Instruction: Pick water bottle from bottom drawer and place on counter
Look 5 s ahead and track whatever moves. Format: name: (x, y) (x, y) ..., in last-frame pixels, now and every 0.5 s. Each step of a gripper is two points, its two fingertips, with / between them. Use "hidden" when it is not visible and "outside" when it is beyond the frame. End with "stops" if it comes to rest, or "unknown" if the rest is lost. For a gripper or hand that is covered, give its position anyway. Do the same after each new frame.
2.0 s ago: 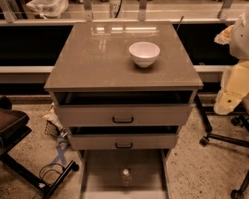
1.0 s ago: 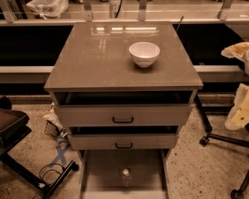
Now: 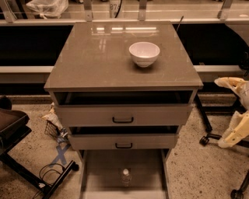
robot gripper: (216, 81)/(222, 145) (213, 87)/(218, 148) (207, 106)/(206, 159) (203, 122)/(199, 171) (199, 134)/(194, 181) (193, 137)/(186, 182) (175, 145)/(163, 187) (161, 153)/(150, 192) (156, 155)/(145, 194) (142, 156)/(133, 193) (131, 155)/(124, 192)

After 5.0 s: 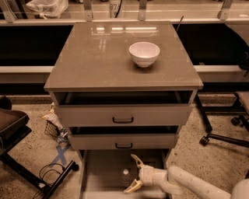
clear plastic water bottle: (126, 178) (126, 178) (126, 178) (126, 175) (125, 175) (125, 173) (126, 171) (125, 169) (124, 168) (123, 162) (121, 147)
robot gripper: (131, 155)/(124, 192) (127, 156)/(122, 189) (126, 159)/(122, 183) (127, 164)/(125, 178) (126, 166)/(124, 178) (128, 164)/(125, 177) (130, 162)/(125, 175) (129, 159)/(124, 173) (128, 157)/(122, 171) (128, 150)/(121, 165) (127, 135)/(118, 149)

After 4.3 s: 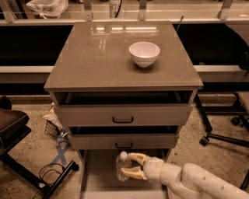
clear plastic water bottle: (123, 167) (122, 152) (120, 137) (119, 125) (118, 107) (117, 78) (112, 56) (108, 43) (104, 30) (99, 18) (92, 17)
robot gripper: (128, 155)/(121, 170) (127, 140)/(119, 155) (126, 124)/(117, 139) (125, 113)/(115, 127) (125, 95)/(113, 108) (124, 65)/(110, 77) (119, 41)/(104, 53) (114, 28)/(99, 39) (109, 16)/(95, 26) (103, 7)/(90, 14) (96, 7)/(83, 13)

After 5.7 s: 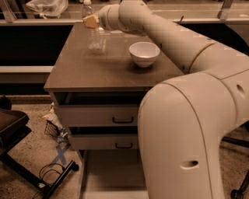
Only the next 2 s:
clear plastic water bottle: (92, 26) (92, 29) (93, 29) (94, 29) (98, 27)
robot gripper: (95, 14)/(83, 21) (96, 19)/(84, 25) (96, 20)/(85, 26) (98, 20)/(85, 26) (102, 19)/(85, 28)

